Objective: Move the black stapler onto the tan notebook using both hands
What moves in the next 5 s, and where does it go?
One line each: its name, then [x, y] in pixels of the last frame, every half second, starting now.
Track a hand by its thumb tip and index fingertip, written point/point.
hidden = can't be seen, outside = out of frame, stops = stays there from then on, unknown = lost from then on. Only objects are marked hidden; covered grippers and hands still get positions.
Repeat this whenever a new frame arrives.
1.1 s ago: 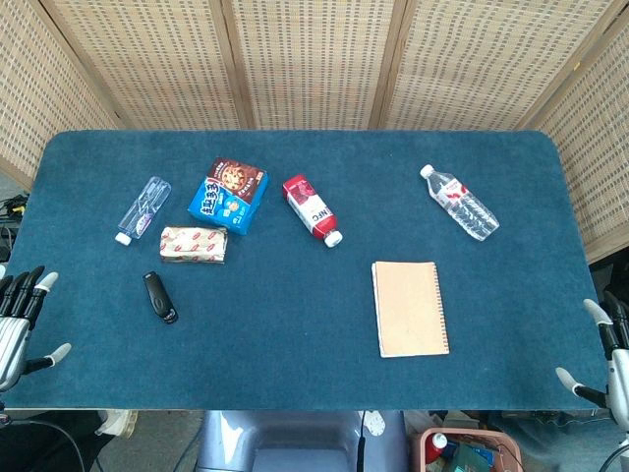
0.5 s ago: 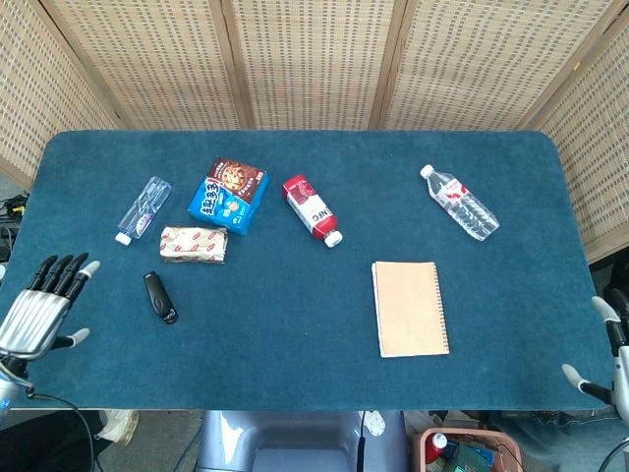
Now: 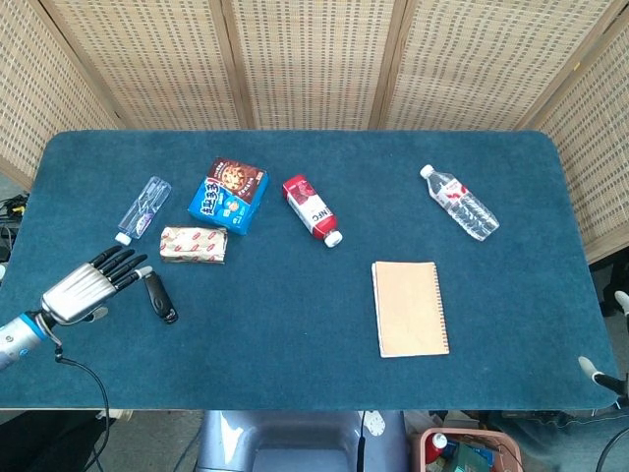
black stapler: [160, 297] [161, 296] [176, 289] [241, 281] [308, 294] [320, 300] stops
left robot hand: [106, 311]/[151, 268] [146, 312]/[187, 289] [169, 305]/[192, 298] [232, 298]/[255, 295] [300, 310]/[327, 307] [313, 314]/[362, 310] [266, 282]/[315, 252] [160, 276]/[171, 212] [71, 303]/[48, 230] [68, 306]/[45, 233] [72, 307]/[51, 234]
right robot hand: [580, 359]/[617, 293] [581, 357]/[619, 292] [580, 356]/[617, 292] [583, 355]/[620, 291] [591, 357]/[627, 293] [595, 358]/[627, 295] [582, 356]/[614, 291] [532, 337]/[536, 275] [427, 313]/[394, 273] [337, 311]/[296, 298] [327, 311]/[291, 305]

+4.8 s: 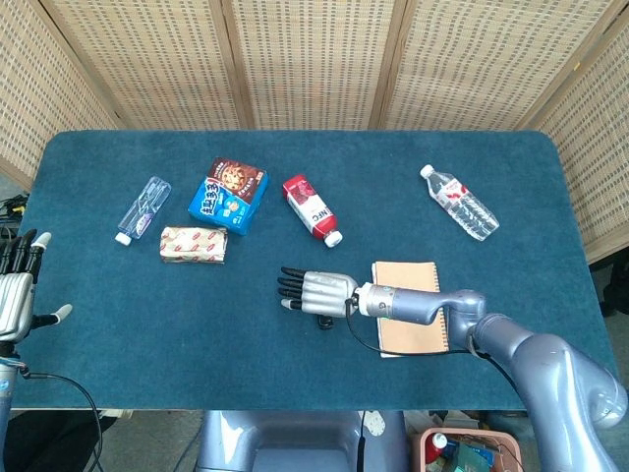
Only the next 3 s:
black stapler: [321, 301] [321, 301] [337, 288] [418, 315] [408, 312] stops
left robot hand: [71, 307]/[49, 234] [74, 307]/[53, 234] [76, 307]/[56, 234] [86, 313]/[72, 240] [88, 313]/[75, 241] [85, 312]/[71, 240] [88, 320]/[74, 248]
right robot hand: [327, 312]/[282, 303] [327, 309]/[306, 309] [346, 302]/[325, 300] [429, 328]/[408, 326] [419, 326]/[400, 324] [415, 323]/[371, 309] [477, 314]/[440, 275]

